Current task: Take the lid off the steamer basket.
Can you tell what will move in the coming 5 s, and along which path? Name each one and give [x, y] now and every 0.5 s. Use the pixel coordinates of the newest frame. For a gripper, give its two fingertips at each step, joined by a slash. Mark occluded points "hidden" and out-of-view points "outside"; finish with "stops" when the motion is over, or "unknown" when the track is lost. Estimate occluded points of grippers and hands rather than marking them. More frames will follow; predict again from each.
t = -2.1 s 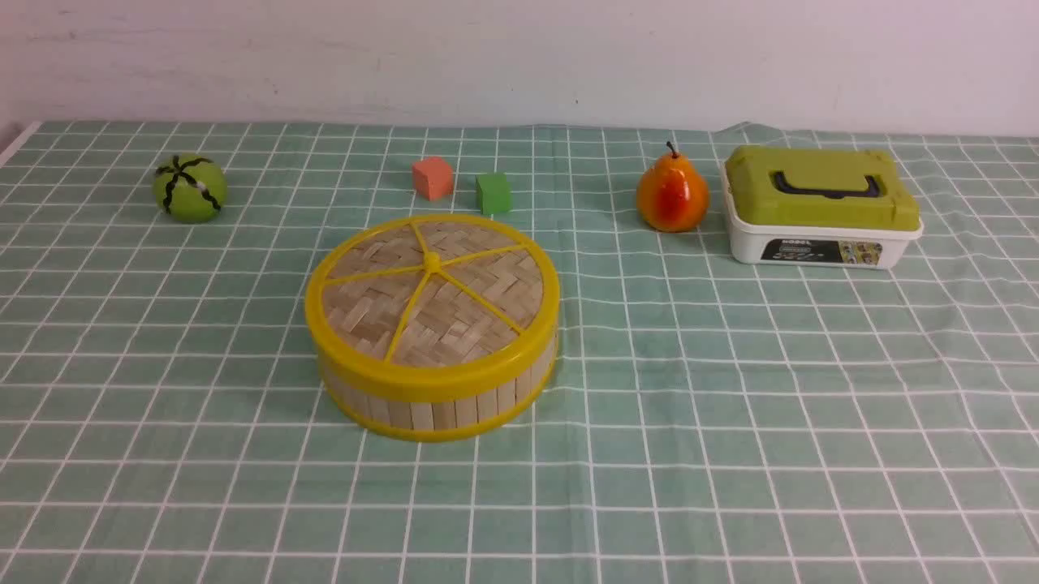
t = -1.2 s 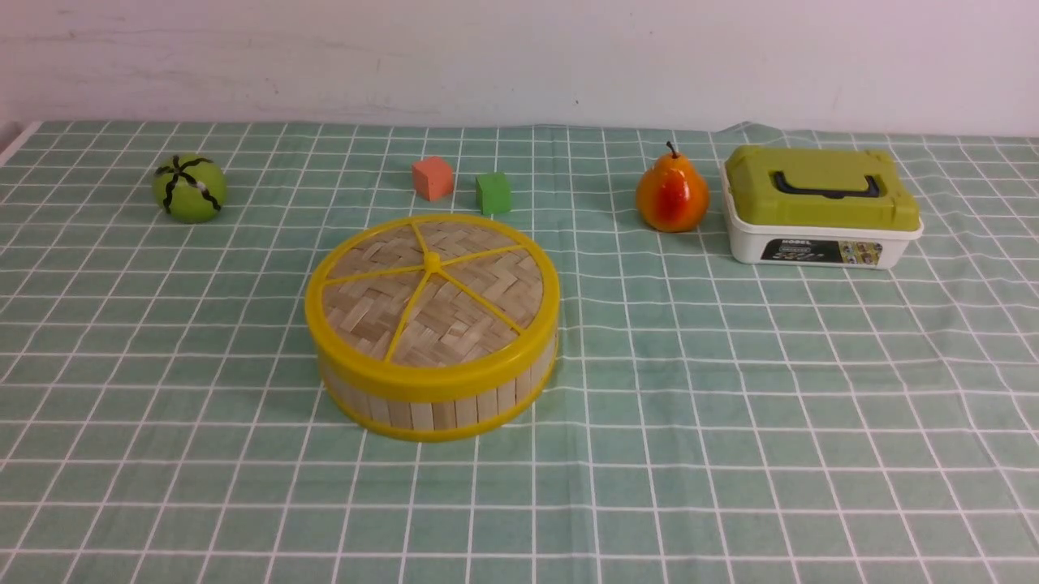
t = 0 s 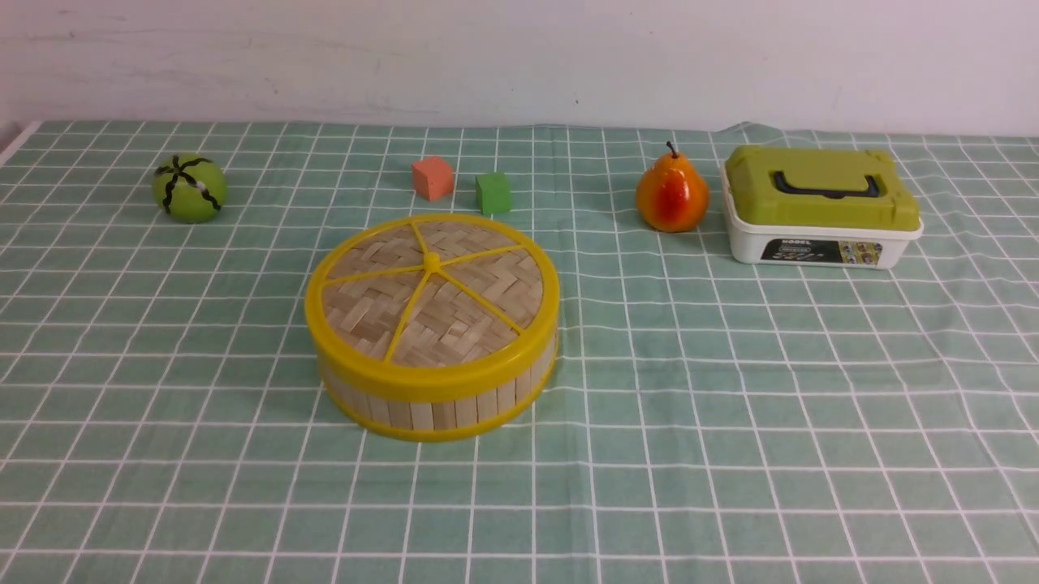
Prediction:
yellow-rimmed woven steamer lid: [432, 305] [432, 305] [432, 305] [432, 305] [432, 305] [432, 305] [432, 305] [432, 305] [430, 305] [357, 245] [220, 213]
robot's left gripper: outside outside/[57, 572] [110, 390]/[110, 390] [234, 260]/[234, 260] [404, 234]/[421, 232] [403, 272]/[448, 269] [408, 264]/[453, 261] [410, 263]/[451, 261] [424, 262]/[438, 261] [382, 189]/[398, 188] [147, 171]/[167, 170]

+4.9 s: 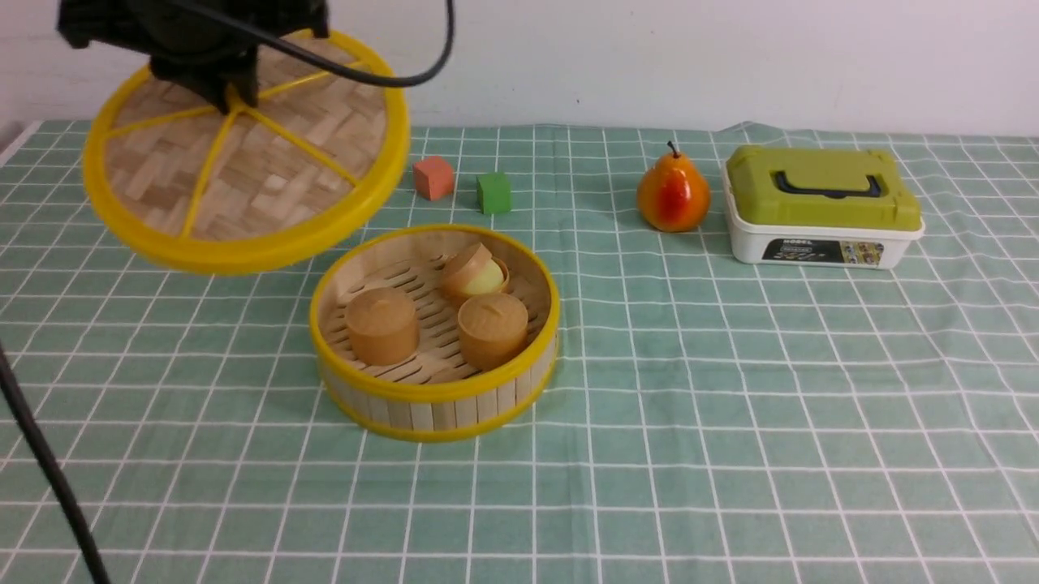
yellow-rimmed woven steamer lid: [245, 151] [149, 386] [177, 419] stops
robot's left gripper: [217, 98]/[236, 97] [135, 334]/[153, 331] [165, 370]/[182, 367] [142, 349]/[195, 338] outside [21, 408]/[21, 408] [60, 552]/[60, 552] [68, 576]/[68, 575] outside outside outside

